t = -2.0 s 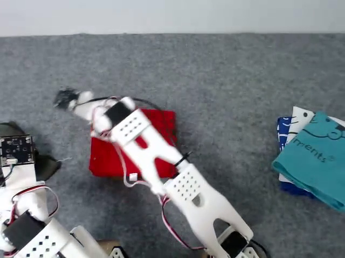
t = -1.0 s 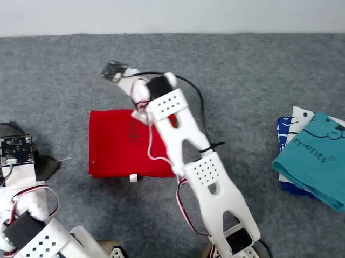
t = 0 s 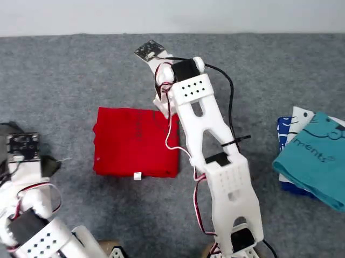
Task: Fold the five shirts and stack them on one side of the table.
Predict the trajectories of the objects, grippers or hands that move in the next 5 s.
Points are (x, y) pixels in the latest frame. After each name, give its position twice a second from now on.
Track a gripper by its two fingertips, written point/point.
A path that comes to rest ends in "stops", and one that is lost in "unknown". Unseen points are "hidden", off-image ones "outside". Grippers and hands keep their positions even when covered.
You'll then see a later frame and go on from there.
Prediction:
red shirt: (136, 142) (136, 142) (136, 142) (137, 143) (139, 144) (148, 145) (177, 146) (184, 139) stops
left gripper: (32, 189)/(38, 190) (66, 188)/(71, 189) (53, 191)/(58, 190) stops
right gripper: (169, 114)/(173, 111) (176, 134)/(182, 132) (167, 146)/(179, 142) (162, 163)/(183, 153) (158, 172)/(183, 158) (170, 167)/(189, 153) (214, 153)/(217, 139) (216, 128)/(219, 119) (208, 117)/(216, 112) (196, 124)/(216, 120) (183, 146)/(213, 140)

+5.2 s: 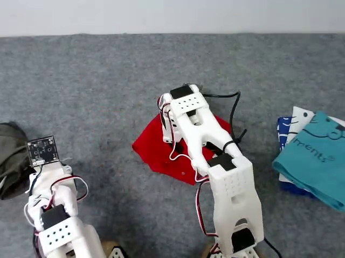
red shirt: (182, 140) (182, 139) (182, 137) (206, 122) (263, 104) (304, 124) (312, 151) (312, 160) stops
left gripper: (54, 192)/(59, 191) (54, 192)/(59, 191) (54, 192)/(59, 191) (54, 192)/(59, 191) (54, 192)/(59, 191) (54, 192)/(59, 191) (54, 192)/(59, 191) (54, 192)/(59, 191) (54, 192)/(59, 191) (42, 183)/(49, 184) (23, 170)/(32, 174)
right gripper: (179, 152)/(211, 144) (179, 151)/(205, 146) (183, 147)/(194, 144) (208, 128)/(215, 127) (266, 121)/(272, 120) (309, 139)/(316, 140) (327, 156)/(333, 158) (324, 158)/(336, 161) (304, 155)/(325, 159) (300, 158)/(322, 164) (295, 165)/(317, 171)

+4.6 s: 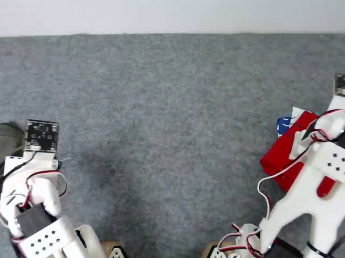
dark olive printed shirt: (15, 160) (15, 160) (15, 160) (15, 160) (15, 160) (15, 161) (15, 160) (27, 132) (92, 113) (99, 158) (99, 158)
left gripper: (39, 181)/(46, 182) (19, 168)/(29, 172) (10, 150)/(33, 161) (14, 152)/(39, 165) (9, 148)/(34, 161) (11, 153)/(25, 161) (11, 147)/(17, 151) (30, 118)/(36, 121) (77, 112)/(84, 116) (63, 146)/(75, 156) (71, 153)/(90, 169)
right gripper: (300, 159)/(321, 165) (293, 167)/(316, 172) (290, 172)/(312, 177) (283, 181)/(305, 187) (282, 187)/(304, 191) (281, 188)/(304, 191) stops

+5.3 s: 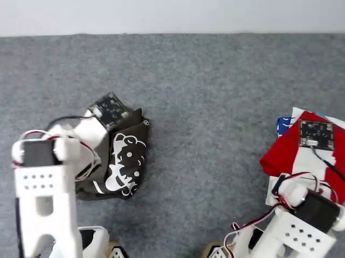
dark olive printed shirt: (99, 158) (99, 158) (99, 158) (99, 158) (99, 157) (99, 154) (84, 158) (86, 160) (88, 161) stops
left gripper: (75, 157)/(98, 177) (82, 160)/(104, 178) (87, 162)/(108, 179) (90, 165)/(106, 177) (90, 157)/(97, 163) (82, 134)/(87, 138) (36, 150)/(42, 153) (37, 169)/(43, 171) (38, 188)/(44, 188) stops
right gripper: (279, 191)/(302, 194) (279, 191)/(302, 194) (279, 191)/(302, 194) (279, 191)/(302, 194) (279, 191)/(302, 194) (279, 191)/(302, 194) (268, 188)/(291, 188) (211, 152)/(231, 148) (153, 116)/(170, 109) (123, 123)/(140, 112) (113, 139)/(124, 131)

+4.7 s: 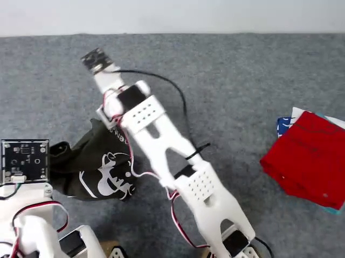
dark olive printed shirt: (88, 161) (88, 162) (115, 141) (141, 121) (153, 115) (152, 118) (151, 121) (151, 121) (150, 121) (145, 118) (138, 122)
left gripper: (38, 188)/(44, 188) (38, 187)/(47, 187) (22, 173)/(31, 173) (7, 159)/(15, 160) (4, 141)/(15, 143) (42, 129)/(60, 138) (75, 119)/(98, 133) (85, 117)/(105, 127) (97, 119)/(106, 124) (91, 108)/(95, 110) (64, 130)/(69, 132)
right gripper: (113, 128)/(129, 116) (113, 147)/(120, 141) (144, 123)/(151, 119) (175, 99)/(181, 96) (187, 93)/(199, 90) (192, 101)/(208, 97) (197, 109)/(215, 104) (198, 110)/(216, 105) (205, 108)/(223, 104) (207, 108)/(225, 103) (210, 108)/(228, 103)

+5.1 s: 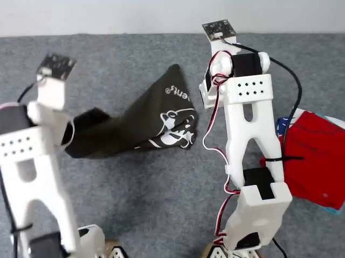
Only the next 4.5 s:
dark olive printed shirt: (137, 123) (140, 124) (140, 126) (144, 126) (148, 125) (152, 128) (154, 132) (156, 136) (158, 139) (160, 142)
left gripper: (58, 134)/(64, 136) (70, 171)/(76, 173) (73, 174)/(79, 176) (72, 169)/(78, 171) (71, 164)/(76, 166) (70, 160)/(76, 162) (69, 156)/(75, 158) (67, 151)/(73, 153) (71, 153)/(78, 156) (81, 161)/(87, 164)
right gripper: (210, 108)/(228, 103) (193, 102)/(211, 98) (138, 113)/(155, 104) (173, 117)/(189, 109) (209, 121)/(223, 113) (223, 128)/(235, 121) (224, 137)/(232, 131) (224, 131)/(233, 125) (212, 127)/(227, 121) (194, 137)/(213, 129)

